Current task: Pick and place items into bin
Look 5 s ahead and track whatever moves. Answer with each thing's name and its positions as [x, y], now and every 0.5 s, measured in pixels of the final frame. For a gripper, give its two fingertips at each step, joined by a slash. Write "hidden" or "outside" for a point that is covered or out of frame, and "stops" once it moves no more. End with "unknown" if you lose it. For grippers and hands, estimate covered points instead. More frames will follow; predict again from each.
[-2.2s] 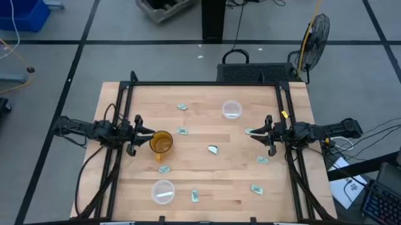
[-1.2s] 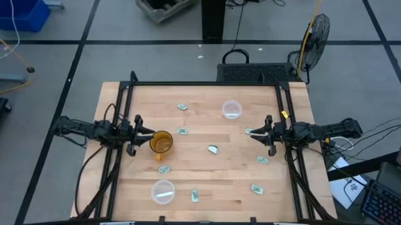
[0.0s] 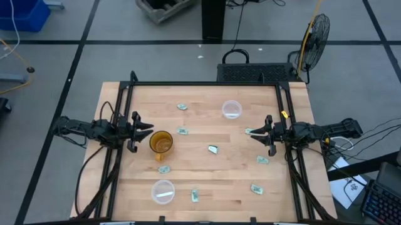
robot's left gripper: [153, 126]/[153, 131] [152, 124]/[152, 128] [147, 110]/[148, 113] [159, 95]/[163, 99] [186, 102]/[189, 105] [185, 109]/[188, 112] [183, 106]/[186, 109] [182, 104]/[182, 104] [185, 107]/[185, 107] [195, 123]/[195, 123] [177, 179]/[177, 179]
robot's right gripper: [251, 137]/[251, 133] [252, 135]/[252, 132] [253, 132]/[253, 129] [247, 123]/[248, 120] [246, 121]/[247, 118] [245, 124]/[246, 121] stops

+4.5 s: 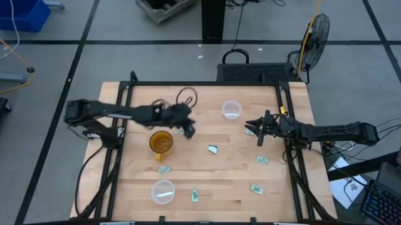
teal packet: [251, 131] [251, 131] [251, 131] [251, 131] [251, 131] [251, 131] [251, 131] [251, 131] [246, 130] [239, 129] [233, 128]
robot's left gripper: [195, 123]/[195, 123] [177, 179]/[177, 179] [167, 194]/[167, 194] [169, 191]/[170, 193] [180, 174]/[180, 175] [188, 138]/[188, 138] [189, 131]/[189, 133] [190, 128]/[190, 129] stops
robot's right gripper: [245, 126]/[246, 123] [245, 125]/[246, 122] [248, 118]/[249, 115] [249, 117]/[250, 113] [246, 124]/[247, 121] [250, 133]/[251, 130] [249, 134]/[251, 129] [247, 135]/[249, 129] [248, 133]/[250, 129] [237, 120]/[237, 120] [235, 108]/[236, 106]

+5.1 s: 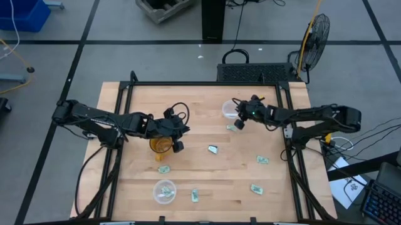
teal packet: [232, 128] [232, 128] [232, 128] [231, 128] [231, 124] [232, 107] hidden hidden hidden [231, 113] [231, 113]
robot's left gripper: [190, 128]/[190, 129] [189, 128]/[190, 130] [190, 128]/[190, 130] [190, 128]/[190, 130] [190, 128]/[190, 130] [190, 127]/[190, 129] [191, 122]/[191, 123] [190, 117]/[191, 119] [188, 113]/[189, 114] [185, 114]/[188, 119] [180, 120]/[182, 124]
robot's right gripper: [234, 110]/[235, 109] [234, 132]/[235, 127] [234, 133]/[235, 129] [233, 131]/[234, 127] [227, 128]/[227, 128] [233, 105]/[233, 104] [232, 108]/[232, 108] [231, 110]/[232, 109] [226, 106]/[228, 102] [222, 134]/[222, 129] [225, 141]/[224, 137]

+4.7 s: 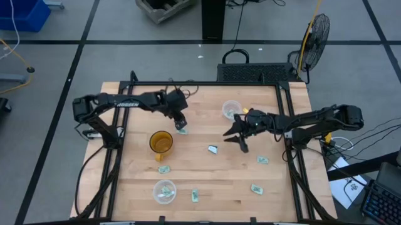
teal packet: [182, 131] [184, 130] [186, 129] [188, 128] hidden hidden hidden hidden [164, 189] stops
teal packet with dark edge: [213, 149] [213, 149] [213, 149] [213, 149] [213, 149] [213, 149] [213, 149] [213, 149] [213, 149] [213, 149] [217, 142]
robot's left gripper: [183, 115]/[185, 120] [179, 125]/[181, 129] [178, 127]/[179, 129] [186, 125]/[186, 125] [169, 176]/[169, 176] [161, 182]/[161, 183] [162, 185]/[164, 188] [175, 180]/[177, 183] [187, 163]/[188, 166] [187, 161]/[188, 164] [189, 156]/[190, 160]
robot's right gripper: [224, 140]/[223, 136] [224, 141]/[223, 136] [224, 141]/[223, 136] [225, 142]/[224, 137] [226, 143]/[225, 138] [226, 142]/[225, 138] [225, 142]/[224, 137] [220, 155]/[216, 147] [214, 155]/[211, 147] [214, 151]/[213, 146] [216, 139]/[216, 139]

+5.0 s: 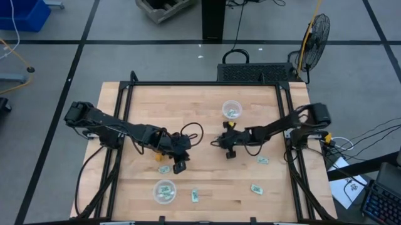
teal packet with dark edge: [217, 142] [228, 122] [234, 112] stops
robot's left gripper: [189, 156]/[190, 160] [191, 149]/[192, 153] [193, 145]/[194, 148] [192, 146]/[193, 150] [180, 153]/[181, 156] [175, 162]/[174, 166] [175, 166]/[174, 169] [170, 165]/[168, 168] [169, 164]/[166, 166] [171, 166]/[169, 169] [179, 163]/[179, 163]
robot's right gripper: [216, 139]/[216, 139] [234, 106]/[234, 106] [234, 109]/[234, 109] [229, 110]/[231, 106] [220, 138]/[220, 134] [223, 143]/[222, 139] [222, 138]/[222, 133] stops

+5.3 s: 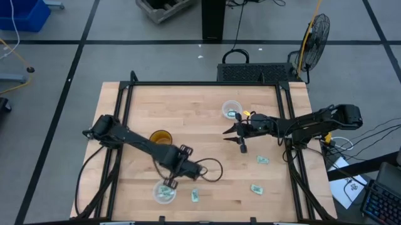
teal packet: [263, 160] [263, 160] [263, 160] [263, 160] hidden hidden hidden [241, 153] [238, 143] [235, 128] [231, 112]
robot's left gripper: [182, 169]/[182, 169] [166, 188]/[166, 188] [168, 183]/[168, 184] [172, 182]/[173, 187] [194, 167]/[193, 172] [196, 156]/[196, 161] [196, 154]/[195, 159] [189, 141]/[188, 146] [185, 132]/[184, 137] [186, 128]/[185, 133] [186, 127]/[186, 132]
robot's right gripper: [223, 138]/[223, 133] [223, 138]/[223, 133] [223, 138]/[223, 134] [223, 138]/[223, 134] [242, 148]/[242, 144] [259, 162]/[259, 157] [262, 160]/[262, 156] [248, 162]/[248, 161] [239, 111]/[239, 111] [233, 106]/[233, 106] [228, 106]/[228, 106]

